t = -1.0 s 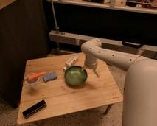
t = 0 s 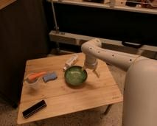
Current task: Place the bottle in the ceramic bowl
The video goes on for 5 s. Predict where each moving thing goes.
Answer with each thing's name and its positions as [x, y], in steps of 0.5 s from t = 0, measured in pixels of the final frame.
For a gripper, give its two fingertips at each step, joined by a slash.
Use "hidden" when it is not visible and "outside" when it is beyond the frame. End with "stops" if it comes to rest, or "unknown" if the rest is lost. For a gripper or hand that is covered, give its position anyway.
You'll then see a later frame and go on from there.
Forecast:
robot's right gripper: [96, 77]/[82, 71] [96, 77]/[82, 71] [96, 77]/[82, 71] [90, 67]/[76, 62] [82, 60]/[68, 55] [79, 59]/[66, 55] [78, 61]/[65, 57] [77, 62]/[64, 58] [77, 63]/[64, 60] [73, 64]/[64, 62] [71, 63]/[68, 62]

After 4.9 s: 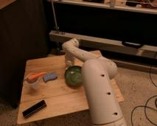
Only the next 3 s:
clear plastic bottle with white label: [70, 61] [72, 58] [76, 54] [77, 56] [78, 61] [77, 68] [79, 71]
robot's right gripper: [71, 64]/[67, 63] [73, 59]/[69, 58] [76, 55]/[72, 54] [78, 57]/[74, 56] [77, 64]/[73, 63] [77, 69]/[73, 69] [79, 73]/[74, 72]

